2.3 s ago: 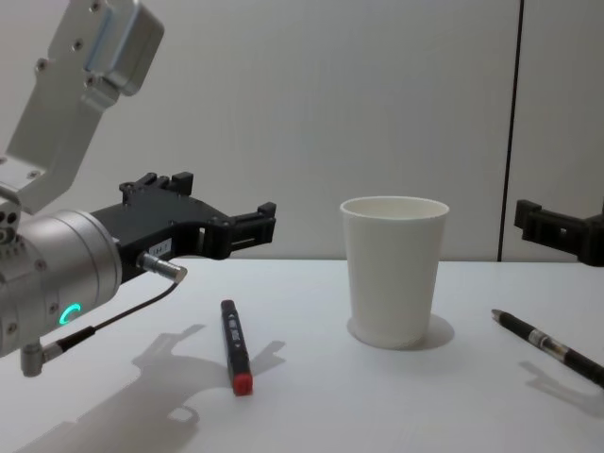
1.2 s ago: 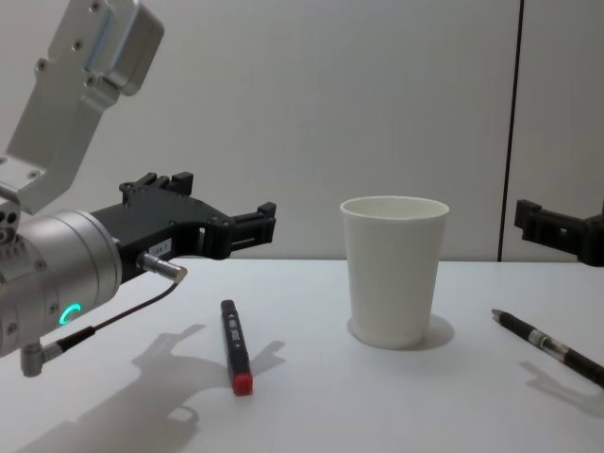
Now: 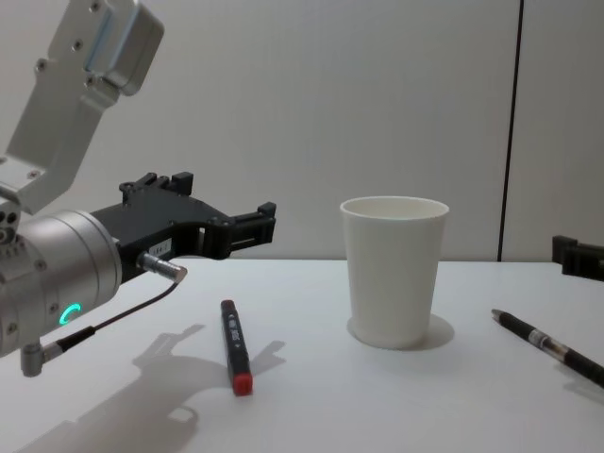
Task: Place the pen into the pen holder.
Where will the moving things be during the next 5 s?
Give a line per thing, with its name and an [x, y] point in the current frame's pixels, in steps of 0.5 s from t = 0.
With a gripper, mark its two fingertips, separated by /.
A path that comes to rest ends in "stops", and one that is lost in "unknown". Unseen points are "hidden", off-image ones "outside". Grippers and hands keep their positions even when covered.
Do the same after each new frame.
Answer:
black ballpoint pen: [554, 349] [554, 349] [554, 349] [554, 349] [554, 349] [554, 349] [554, 349] [555, 349] [557, 348] [559, 347] [559, 326]
right gripper: [559, 248]/[602, 246] [555, 276]/[602, 272] [548, 296]/[602, 291] [534, 305]/[602, 297] [516, 316]/[597, 304] [507, 330]/[586, 315] [506, 338]/[583, 322] [511, 340]/[579, 326] [523, 339]/[570, 328] [535, 338]/[561, 331] [540, 316]/[554, 310]

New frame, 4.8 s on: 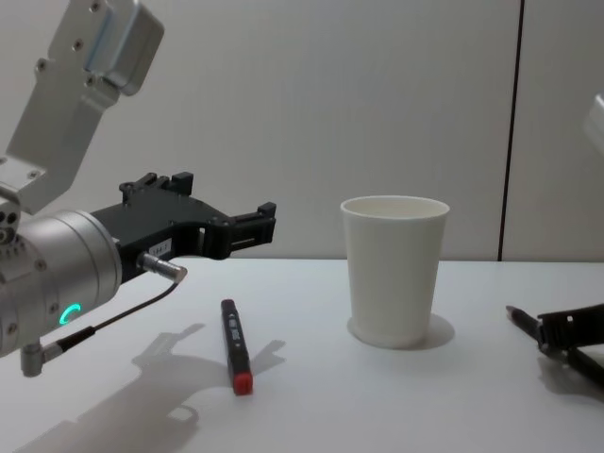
black ballpoint pen: [560, 346] [557, 296] [555, 220] [553, 129] [539, 44] [499, 15] [456, 41] [418, 77] [400, 112] [395, 139] [391, 178]
right gripper: [542, 338]/[556, 332] [537, 283]/[551, 278] [537, 207]/[551, 202] [538, 116]/[552, 111] [525, 28]/[541, 25] [485, 2]/[501, 1] [442, 16]/[457, 13] [406, 61]/[421, 57] [388, 101]/[404, 96] [381, 120]/[401, 116] [373, 119]/[411, 119]

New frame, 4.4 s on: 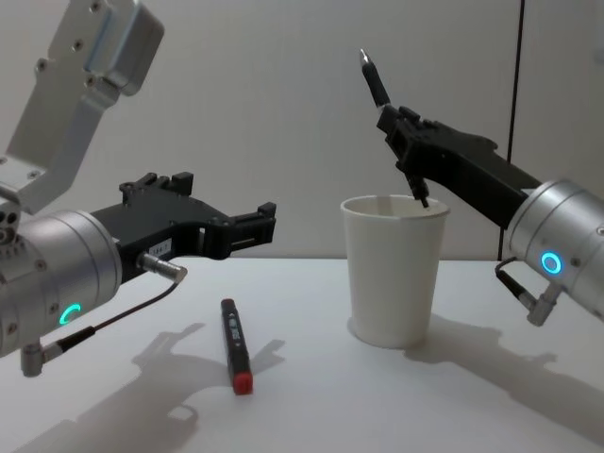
black ballpoint pen: [395, 131] [392, 170] [389, 209] [385, 247] stops
left gripper: [186, 180]/[269, 210] [186, 180]/[269, 210] [186, 180]/[269, 210] [186, 180]/[269, 210] [186, 180]/[269, 210] [186, 180]/[269, 210] [186, 180]/[269, 210] [186, 180]/[269, 210] [188, 187]/[271, 216] [190, 193]/[273, 222] [188, 223]/[274, 249]
right gripper: [383, 120]/[399, 115] [375, 119]/[409, 119] [366, 118]/[419, 122] [358, 117]/[429, 126] [395, 100]/[469, 114] [433, 83]/[509, 102] [474, 144]/[555, 150] [514, 205]/[602, 197] [519, 209]/[602, 204] [523, 212]/[602, 210] [523, 212]/[602, 210]

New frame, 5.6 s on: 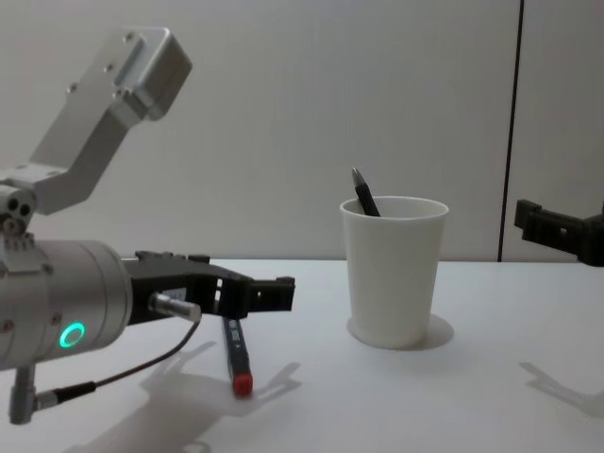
black marker with red ends: [236, 346] [236, 346] [236, 346] [236, 346] [237, 348] [237, 348] [237, 348] [237, 347] [242, 346] [246, 344] [239, 315]
left gripper: [201, 264]/[287, 286] [199, 291]/[285, 310] [196, 319]/[282, 335] [196, 334]/[283, 348] [200, 337]/[279, 350] [205, 337]/[275, 349] [210, 338]/[272, 349] [215, 338]/[268, 349] [223, 340]/[258, 350] [229, 341]/[250, 350] [224, 315]/[246, 323]

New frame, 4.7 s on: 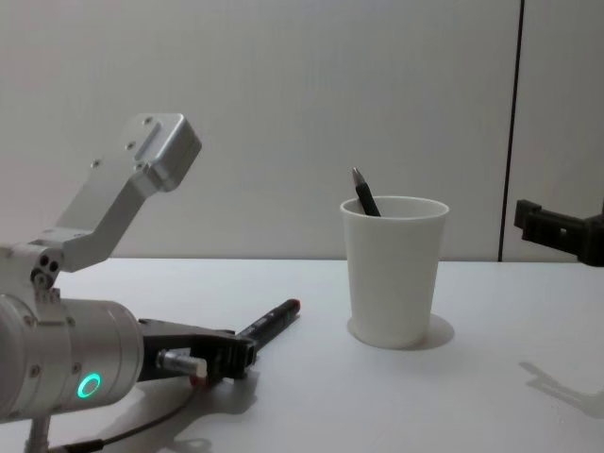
black marker with red ends: [245, 343] [235, 297] [232, 222] [242, 139] [283, 72] [349, 62] [424, 84] [498, 107] [508, 103] stops
left gripper: [228, 340]/[249, 349] [222, 298]/[244, 306] [215, 224]/[240, 231] [221, 145]/[248, 152] [260, 82]/[290, 88] [324, 73]/[354, 79] [392, 96]/[419, 103] [460, 120]/[485, 126] [469, 117]/[493, 124] stops
right gripper: [523, 212]/[602, 210] [523, 212]/[602, 210] [523, 212]/[602, 210] [523, 212]/[602, 210] [523, 212]/[602, 210] [523, 212]/[602, 210] [523, 212]/[602, 210] [523, 212]/[602, 210] [529, 201]/[602, 206] [559, 164]/[602, 187] [590, 132]/[602, 168]

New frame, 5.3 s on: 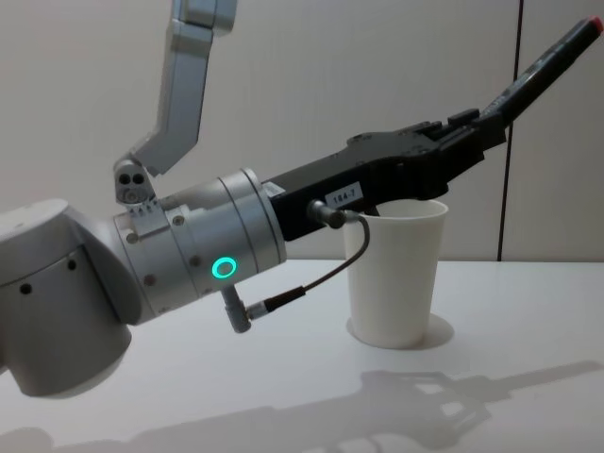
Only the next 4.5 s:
right gripper: outside [601, 41]/[602, 113] [562, 28]/[602, 109] [521, 44]/[569, 124] [512, 45]/[558, 127] [503, 45]/[547, 130] [497, 42]/[538, 130] [503, 26]/[540, 117] [510, 24]/[541, 102] [519, 41]/[541, 85]

